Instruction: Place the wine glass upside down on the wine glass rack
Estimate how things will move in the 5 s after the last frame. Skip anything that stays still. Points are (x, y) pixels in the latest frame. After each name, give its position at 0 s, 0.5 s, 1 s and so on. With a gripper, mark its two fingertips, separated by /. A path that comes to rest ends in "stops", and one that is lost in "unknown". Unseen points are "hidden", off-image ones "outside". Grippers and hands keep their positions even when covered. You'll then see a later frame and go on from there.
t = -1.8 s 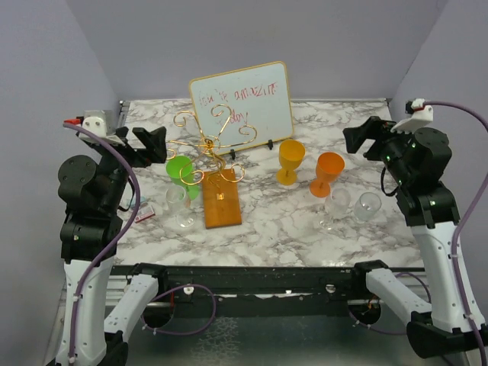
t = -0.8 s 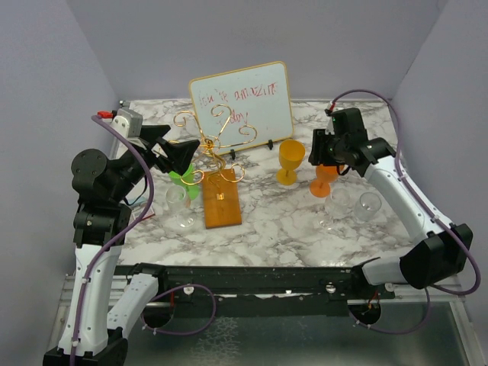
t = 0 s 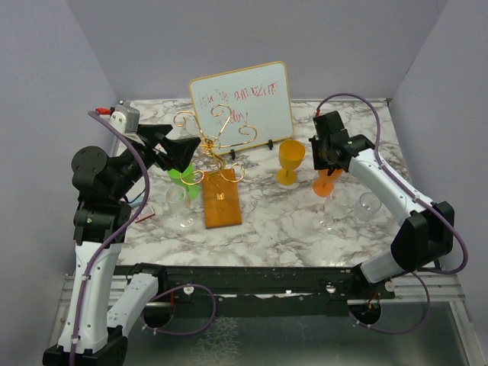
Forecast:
orange wine glass: (329, 171) (336, 131) (340, 103) (335, 97) (333, 96) (332, 102) (313, 115) (297, 122) (294, 123) (298, 110) (286, 107)
robot's left gripper: (173, 125)/(199, 136) (184, 115)/(204, 119) (253, 115)/(266, 108) (296, 93)/(308, 77) (308, 77)/(314, 66) (320, 71)/(320, 71) (310, 87)/(310, 87) (304, 106)/(304, 106) (304, 111)/(304, 111) (286, 103)/(298, 117) (237, 111)/(264, 132)
robot's right gripper: (319, 165)/(319, 165) (348, 129)/(348, 129) (344, 110)/(344, 110) (351, 111)/(351, 111) (348, 112)/(348, 112) (349, 116)/(349, 116) (354, 141)/(368, 135) (317, 113)/(327, 103) (300, 104)/(302, 106) (302, 103)/(302, 103) (295, 89)/(296, 90)

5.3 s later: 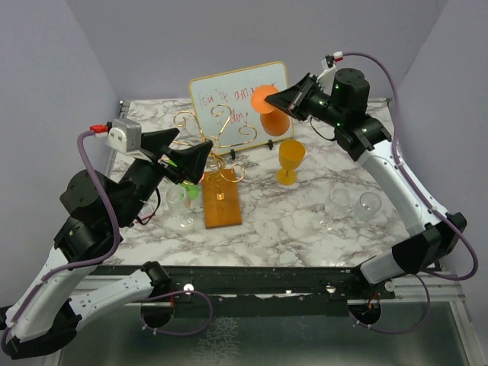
orange wine glass: (271, 111) (244, 124) (236, 130) (239, 138) (245, 139) (256, 138) (262, 133) (258, 132) (256, 143) (248, 144) (246, 143)
robot's left gripper: (183, 129)/(213, 141) (171, 144)/(202, 152) (163, 145)/(195, 150) (163, 146)/(196, 150) (164, 146)/(197, 150) stops
robot's right gripper: (268, 99)/(268, 100) (234, 113)/(234, 113) (229, 120)/(229, 121) (235, 127)/(235, 127) (241, 128)/(241, 128) (249, 126)/(249, 126) (256, 121)/(256, 121) (249, 118)/(250, 118) (244, 111)/(255, 120) (245, 113)/(260, 121) (265, 110)/(284, 117)

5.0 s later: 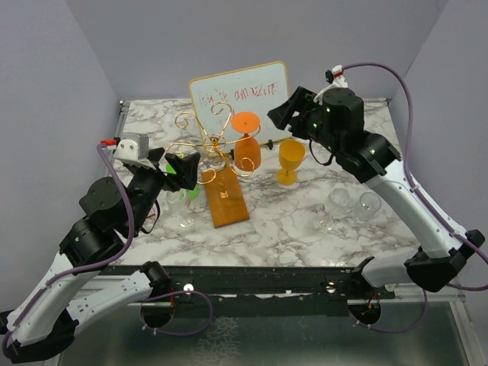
yellow wine glass: (291, 161) (291, 161) (291, 161) (291, 162) (295, 157) (323, 133) (341, 115) (336, 109) (329, 111) (322, 112) (317, 113)
robot's left gripper: (167, 148)/(200, 153) (186, 155)/(215, 169) (195, 162)/(221, 178) (204, 156)/(230, 169) (231, 149)/(256, 160) (268, 129)/(290, 134) (281, 110)/(300, 100) (299, 99)/(309, 85) (301, 95)/(307, 81) (301, 95)/(304, 88) (303, 89)/(303, 89)
robot's right gripper: (271, 112)/(288, 119) (293, 155)/(310, 160) (297, 156)/(309, 161) (306, 156)/(309, 157) (308, 156)/(308, 157) (347, 136)/(347, 136) (363, 125)/(363, 125) (358, 117)/(358, 117) (348, 120)/(349, 120) (343, 120)/(343, 120) (339, 127)/(342, 127)

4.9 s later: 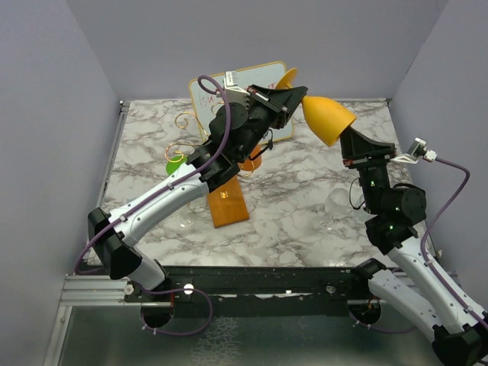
yellow wine glass: (320, 111) (310, 118) (308, 124) (302, 138) (296, 146) (294, 148) (283, 152) (273, 155) (255, 156) (247, 162) (241, 168)
robot's left gripper: (304, 88)/(304, 88) (297, 92)/(297, 92) (311, 102)/(311, 102) (314, 124)/(314, 124) (309, 137)/(309, 137) (298, 131)/(306, 158) (238, 138)/(258, 170) (193, 137)/(223, 158) (178, 139)/(212, 148) (173, 143)/(208, 150) (173, 145)/(207, 151)
robot's right gripper: (341, 122)/(341, 122) (348, 144)/(356, 141) (349, 122)/(360, 121) (320, 126)/(323, 128) (314, 127)/(315, 130) (310, 133)/(310, 133) (309, 146)/(309, 146) (281, 141)/(281, 142) (264, 140)/(264, 141) (252, 148)/(253, 148) (246, 152)/(246, 152)

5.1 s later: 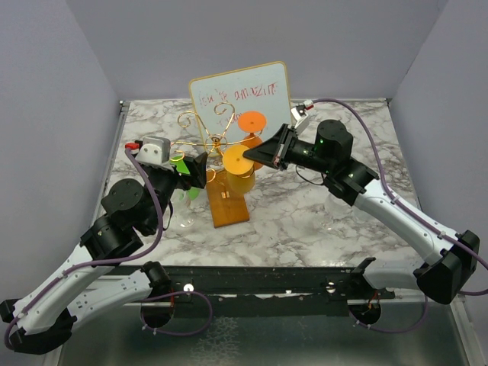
yellow wine glass: (239, 169) (246, 171) (254, 173) (250, 179) (246, 185) stops
clear wine glass: (334, 208) (334, 208) (334, 208) (334, 208) (334, 208) (334, 208) (334, 209) (333, 207) (334, 181) (349, 114) (351, 94)
robot's left gripper: (173, 146)/(207, 152) (172, 147)/(206, 153) (170, 145)/(204, 151) (169, 146)/(203, 152) (170, 146)/(204, 157) (186, 152)/(216, 168) (203, 137)/(233, 151) (221, 128)/(252, 140) (240, 125)/(267, 134) (280, 103)/(302, 101) (313, 85)/(328, 74)
robot's right gripper: (244, 154)/(245, 155) (246, 162)/(246, 162) (259, 160)/(260, 161) (258, 155)/(264, 158) (273, 157)/(285, 160) (325, 170)/(346, 176) (326, 196)/(340, 199) (323, 196)/(325, 196) (324, 169)/(326, 169) (355, 114)/(358, 114) (370, 101)/(372, 101)

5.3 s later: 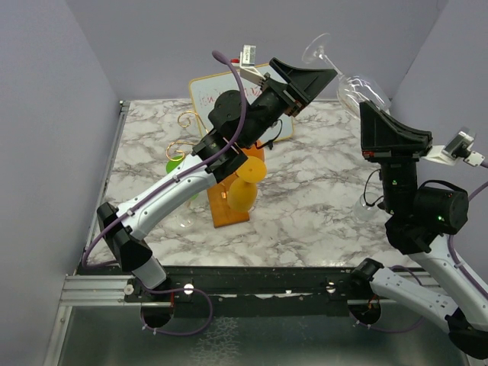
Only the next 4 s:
clear wine glass: (352, 83) (340, 84) (328, 90) (311, 102) (262, 79) (193, 64) (148, 96) (157, 118) (176, 132)
robot's left gripper: (322, 82)/(333, 70) (326, 74)/(329, 69) (326, 68)/(326, 68) (314, 85)/(314, 85) (267, 57)/(267, 57) (198, 47)/(198, 47) (136, 77)/(136, 77) (165, 112)/(165, 112) (177, 127)/(177, 127)
robot's right gripper: (363, 100)/(365, 100) (350, 104)/(351, 103) (344, 115)/(349, 109) (355, 147)/(367, 134) (338, 144)/(352, 133) (336, 143)/(350, 132) (330, 143)/(344, 132) (319, 145)/(334, 135) (313, 143)/(326, 133)

